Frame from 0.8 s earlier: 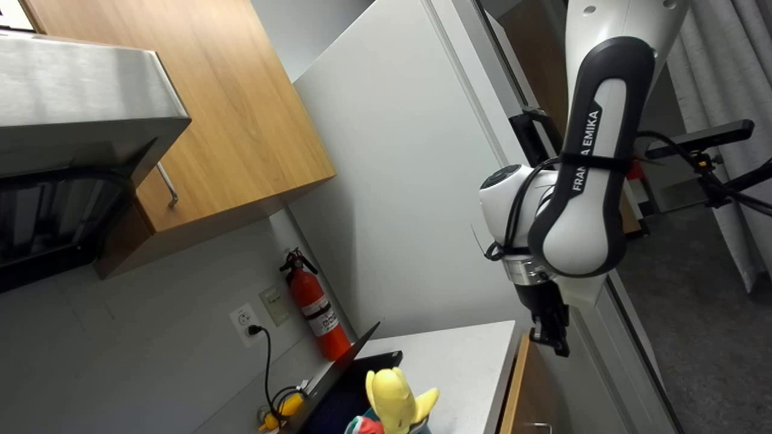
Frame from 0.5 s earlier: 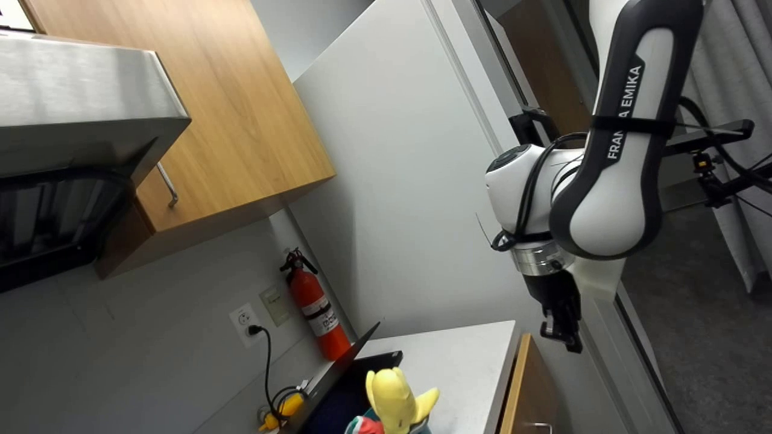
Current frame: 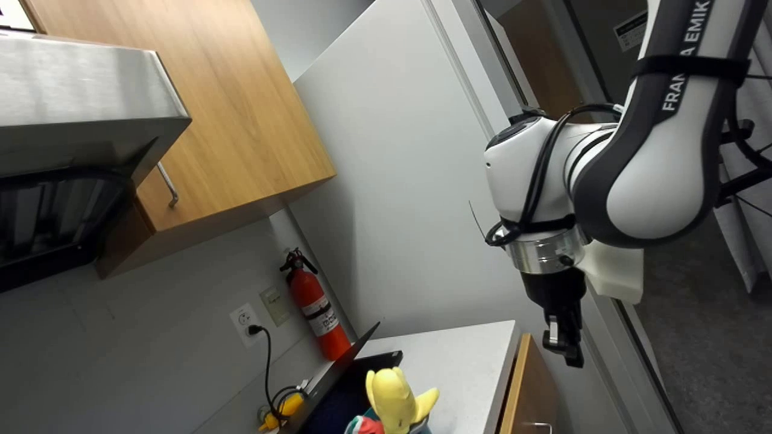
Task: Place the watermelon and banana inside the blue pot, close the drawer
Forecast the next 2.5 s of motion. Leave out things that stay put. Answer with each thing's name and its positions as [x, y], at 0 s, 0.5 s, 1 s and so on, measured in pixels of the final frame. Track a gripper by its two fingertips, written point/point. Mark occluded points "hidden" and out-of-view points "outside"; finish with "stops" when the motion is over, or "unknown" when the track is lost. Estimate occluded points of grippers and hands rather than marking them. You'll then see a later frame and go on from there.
gripper: [575, 362]/[575, 363] [584, 365]/[584, 365] [588, 349]/[588, 367] [592, 340]/[593, 360] [588, 317]/[591, 364] [591, 314]/[598, 368]

